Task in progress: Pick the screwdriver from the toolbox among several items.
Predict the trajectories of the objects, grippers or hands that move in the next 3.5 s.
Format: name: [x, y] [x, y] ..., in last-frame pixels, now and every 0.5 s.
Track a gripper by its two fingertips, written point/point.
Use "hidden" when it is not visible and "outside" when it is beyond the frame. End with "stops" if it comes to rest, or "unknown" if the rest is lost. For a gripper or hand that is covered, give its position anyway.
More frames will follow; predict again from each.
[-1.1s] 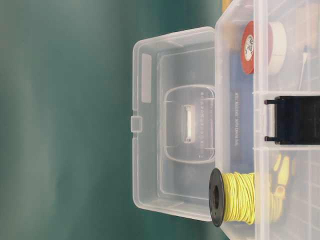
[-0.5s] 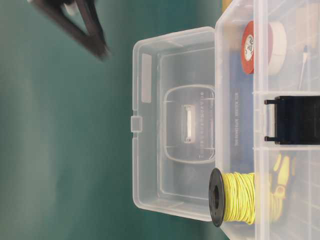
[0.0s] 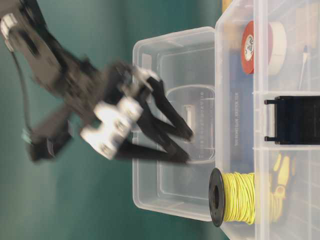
yellow and black screwdriver: [290, 127] [291, 127] [283, 123] [254, 115] [181, 97] hidden hidden hidden
black robot gripper: [189, 160]/[193, 138] [266, 180]/[264, 158] [273, 177]/[270, 162] [240, 172]/[238, 165] [164, 170]/[166, 161] [208, 179]/[210, 168] [272, 190]/[273, 178] [319, 197]/[319, 185]

